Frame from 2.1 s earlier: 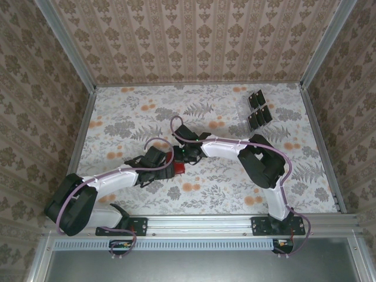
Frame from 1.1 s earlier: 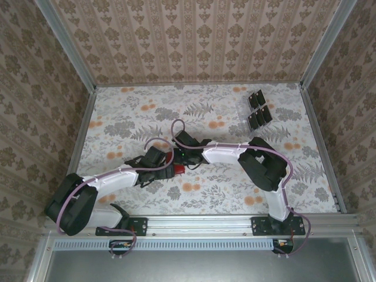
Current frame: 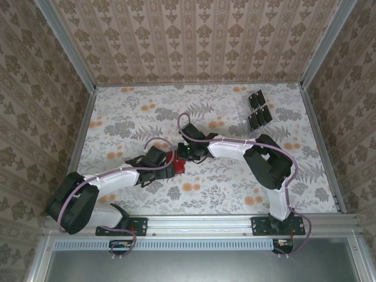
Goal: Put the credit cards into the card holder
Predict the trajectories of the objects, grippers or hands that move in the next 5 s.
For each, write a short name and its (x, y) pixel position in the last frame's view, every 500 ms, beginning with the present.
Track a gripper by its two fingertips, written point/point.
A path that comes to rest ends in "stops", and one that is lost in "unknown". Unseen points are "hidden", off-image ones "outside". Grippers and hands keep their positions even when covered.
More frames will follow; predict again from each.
robot's left gripper: (150, 173)/(169, 171) (150, 173)/(169, 171) (150, 173)/(169, 171) (150, 173)/(169, 171) (150, 173)/(169, 171) (149, 173)/(169, 170) (148, 172)/(167, 167) (136, 175)/(152, 164) stops
robot's right gripper: (179, 156)/(179, 156) (177, 156)/(177, 156) (176, 158)/(177, 158) (177, 159)/(177, 159) (177, 160)/(178, 160) (178, 161)/(178, 161) (177, 162)/(177, 162) (173, 164)/(174, 164) (173, 164)/(173, 164) stops

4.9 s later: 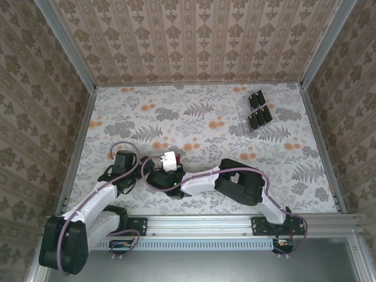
red card holder: (171, 165) (167, 164) (163, 163) (166, 169) (174, 172) (177, 173) (177, 172) (179, 171) stops
robot's left gripper: (135, 176)/(150, 164) (135, 176)/(150, 164) (135, 176)/(150, 163) (135, 176)/(150, 164) (135, 176)/(151, 164) (136, 176)/(152, 166) (141, 176)/(160, 170) (148, 177)/(168, 174) stops
robot's right gripper: (173, 167)/(173, 167) (167, 165)/(167, 165) (162, 163)/(162, 163) (167, 169)/(167, 169) (175, 170)/(176, 170) (178, 171)/(179, 170) (179, 169)/(179, 169) (181, 167)/(182, 167) (182, 167)/(182, 167) (185, 168)/(185, 168) (185, 170)/(186, 170)

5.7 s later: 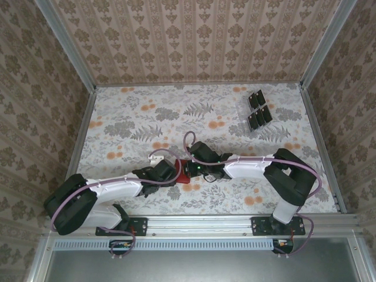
robot's left gripper: (150, 175)/(170, 175) (150, 175)/(170, 175) (150, 175)/(170, 175) (150, 175)/(170, 175) (150, 175)/(171, 175) (150, 175)/(171, 174) (150, 174)/(171, 174) (150, 174)/(171, 174) (150, 175)/(170, 174) (149, 174)/(169, 169) (143, 177)/(162, 170)

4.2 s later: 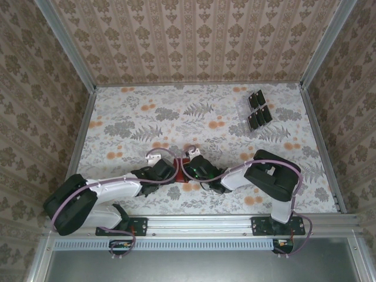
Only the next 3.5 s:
robot's left gripper: (149, 174)/(170, 172) (147, 175)/(166, 169) (143, 176)/(162, 170) (144, 175)/(163, 169) (143, 168)/(162, 162) (123, 142)/(144, 135) (103, 137)/(125, 133) (110, 137)/(130, 135)
robot's right gripper: (184, 168)/(184, 168) (184, 169)/(185, 169) (184, 169)/(185, 169) (177, 169)/(185, 165) (174, 161)/(189, 151) (208, 130)/(230, 126) (263, 125)/(285, 131) (256, 129)/(277, 132)

